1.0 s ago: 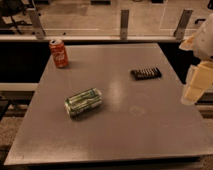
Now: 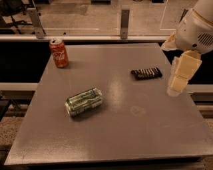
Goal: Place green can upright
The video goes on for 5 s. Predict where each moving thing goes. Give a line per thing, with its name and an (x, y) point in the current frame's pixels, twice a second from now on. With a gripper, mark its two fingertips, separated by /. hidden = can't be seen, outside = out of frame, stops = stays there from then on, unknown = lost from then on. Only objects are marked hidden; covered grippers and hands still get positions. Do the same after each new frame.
green can: (84, 102) (84, 102) (84, 102) (84, 102) (84, 102) (84, 102) (84, 102) (84, 102) (83, 102) (83, 94) (84, 86)
robot gripper: (172, 94)/(162, 48) (150, 99)/(137, 51) (128, 103)/(113, 54) (108, 109)/(90, 59) (94, 119)/(72, 66) (86, 127)/(62, 77) (86, 130)/(60, 84) (86, 125)/(64, 88) (82, 117)/(71, 98) (81, 107)/(71, 89) (80, 97)/(71, 81)

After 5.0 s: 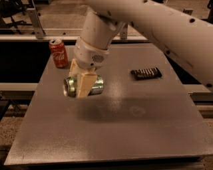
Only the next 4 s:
green can: (84, 86) (82, 83) (80, 80) (82, 85) (83, 87) (83, 88) (83, 89) (82, 92) (82, 95)
robot gripper: (80, 97)/(71, 81) (76, 92)/(70, 75) (72, 87)/(69, 69) (73, 91)/(72, 72) (74, 92)/(74, 74) (74, 93)/(75, 75) (74, 94)/(76, 76) (75, 97)/(76, 79) (76, 101)/(77, 82)

